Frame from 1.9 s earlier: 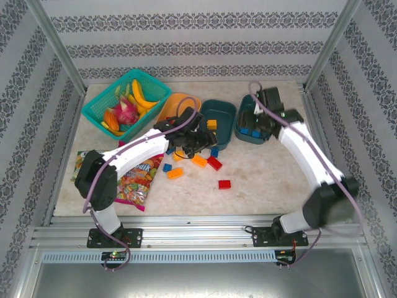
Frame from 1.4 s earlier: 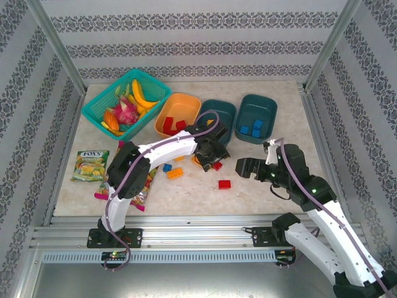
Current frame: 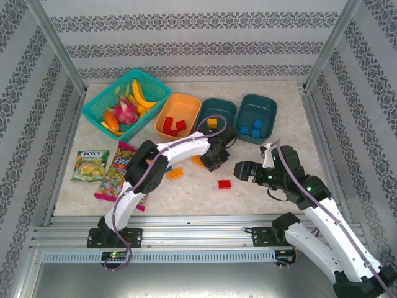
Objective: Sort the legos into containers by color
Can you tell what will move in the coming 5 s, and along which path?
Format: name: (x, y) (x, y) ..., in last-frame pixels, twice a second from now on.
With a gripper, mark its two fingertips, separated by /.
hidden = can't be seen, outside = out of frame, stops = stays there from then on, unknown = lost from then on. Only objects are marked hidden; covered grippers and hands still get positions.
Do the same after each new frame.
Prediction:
red lego brick: (215, 164) (200, 147) (185, 131) (185, 122) (187, 119) (187, 120) (187, 120) (187, 120) (187, 120) hidden (187, 120)
long orange lego brick: (198, 161) (197, 162) (196, 163) (196, 163) (196, 163) (196, 163) (196, 163) (198, 163) hidden (220, 126) (221, 129)
robot's left gripper: (213, 169)/(220, 164) (207, 169)/(213, 166) (190, 134)/(196, 131) (184, 118)/(190, 116) (183, 121)/(192, 118) (175, 110)/(187, 104) (151, 161)/(166, 151) (146, 167)/(159, 157) (168, 151)/(182, 142) (181, 134)/(195, 125) (177, 134)/(191, 125)
robot's right gripper: (235, 169)/(252, 173) (234, 169)/(251, 173) (228, 159)/(245, 163) (222, 150)/(239, 155) (222, 150)/(239, 155) (210, 154)/(226, 154) (190, 164)/(204, 160) (195, 165)/(201, 163) (209, 134)/(216, 134) (218, 128)/(226, 129) (214, 118)/(227, 119)

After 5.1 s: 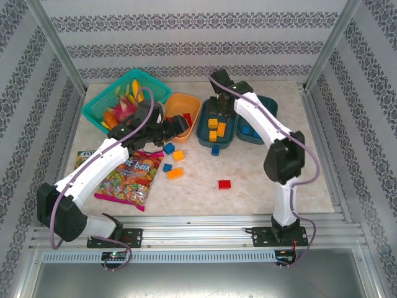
blue lego brick: (215, 151) hidden hidden hidden hidden hidden hidden (248, 123) stops
robot's left gripper: (172, 135)/(187, 127) (141, 159)/(157, 150) (151, 164)/(165, 156) (153, 163)/(167, 155) (154, 163)/(168, 155) (157, 163)/(171, 156) (185, 147)/(199, 142) (203, 142)/(218, 140) (209, 160)/(225, 162) (217, 179)/(229, 192) (220, 178)/(225, 195)
robot's right gripper: (212, 112)/(225, 114) (185, 159)/(197, 156) (205, 159)/(222, 159) (209, 154)/(222, 155) (211, 152)/(219, 152) (214, 156)/(221, 156) (241, 132)/(248, 134) (247, 120)/(252, 123) (245, 116)/(256, 122) (251, 139)/(264, 146) (258, 179)/(275, 194)

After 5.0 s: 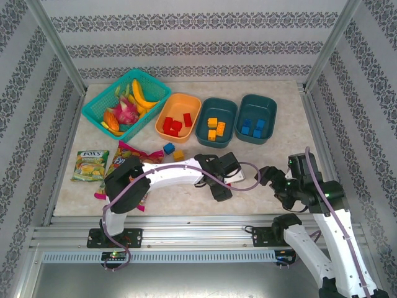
red lego brick: (225, 184) (225, 184) hidden hidden hidden hidden hidden (176, 114) stops
robot's left gripper: (219, 178)/(225, 195) (223, 181)/(226, 194) (224, 183)/(226, 190) (209, 150)/(214, 154) (180, 106)/(186, 106) (173, 111)/(180, 111) (172, 111)/(184, 110) (150, 121)/(165, 115) (129, 161)/(145, 151) (131, 167)/(146, 157) (141, 163)/(156, 153)
robot's right gripper: (258, 178)/(275, 194) (259, 180)/(274, 199) (258, 176)/(273, 193) (249, 153)/(263, 168) (216, 126)/(229, 137) (207, 116)/(219, 127) (203, 122)/(216, 131) (182, 155)/(200, 152) (171, 160)/(189, 155) (176, 157)/(186, 154) (184, 146)/(193, 144)

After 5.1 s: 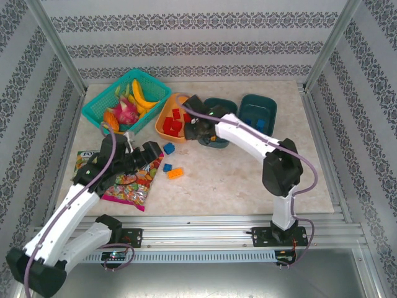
blue lego brick: (169, 148) (169, 148) (169, 148) (169, 148) (169, 148) (169, 149) (168, 149) (170, 150) (177, 149) hidden (251, 114)
robot's left gripper: (146, 160)/(160, 150) (164, 135)/(179, 126) (173, 124)/(188, 115) (154, 129)/(170, 120) (133, 156)/(150, 148) (128, 161)/(145, 152) (128, 161)/(145, 152) (129, 162)/(146, 153) (142, 159)/(159, 152) (185, 139)/(202, 136) (203, 125)/(220, 124)
robot's right gripper: (190, 135)/(199, 134) (213, 111)/(220, 112) (213, 109)/(225, 112) (188, 114)/(202, 116) (168, 142)/(183, 149) (162, 139)/(174, 148) (166, 145)/(176, 152) (170, 147)/(175, 151) (182, 144)/(188, 148) (242, 121)/(248, 125) (252, 109)/(257, 112)

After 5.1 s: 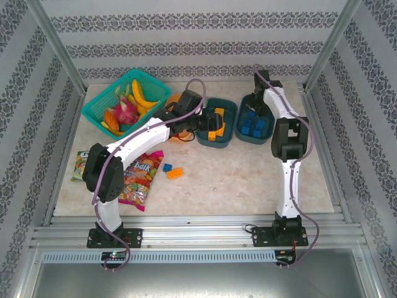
long orange lego brick: (175, 173) (175, 173) (175, 173) (175, 173) (175, 174) (176, 176) (177, 178) hidden hidden (223, 136) (223, 136)
robot's left gripper: (203, 125)/(220, 124) (186, 140)/(204, 142) (172, 158)/(187, 167) (172, 166)/(184, 177) (173, 168)/(183, 179) (174, 175)/(182, 185) (175, 176)/(180, 181) (200, 141)/(206, 144) (216, 129)/(222, 130) (221, 132)/(229, 133) (219, 128)/(231, 129)
robot's right gripper: (251, 110)/(257, 114) (246, 107)/(257, 113) (218, 137)/(233, 142) (222, 170)/(236, 174) (223, 172)/(237, 176) (222, 172)/(236, 177) (222, 171)/(236, 176) (233, 146)/(246, 154) (236, 137)/(248, 146) (237, 136)/(249, 147) (234, 138)/(247, 147)

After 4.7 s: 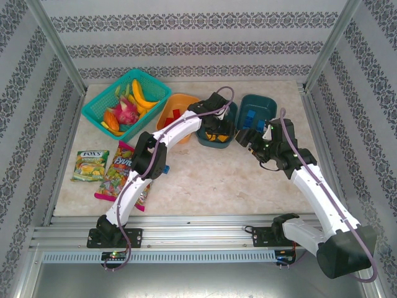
small blue lego brick: (164, 169) hidden hidden hidden hidden hidden hidden hidden hidden (261, 115) (261, 116)
robot's left gripper: (219, 132)/(231, 133) (210, 120)/(223, 120) (153, 144)/(169, 139) (116, 175)/(132, 167) (110, 183)/(126, 174) (111, 183)/(127, 174) (137, 169)/(151, 163) (175, 146)/(190, 141) (200, 124)/(214, 119) (207, 117)/(221, 112) (205, 117)/(220, 113)
robot's right gripper: (237, 138)/(249, 148) (223, 140)/(237, 146) (186, 164)/(202, 162) (168, 176)/(180, 164) (165, 177)/(175, 165) (164, 171)/(169, 165) (181, 157)/(186, 153) (241, 120)/(247, 121) (258, 107)/(263, 109) (258, 110)/(265, 113) (257, 102)/(268, 108)

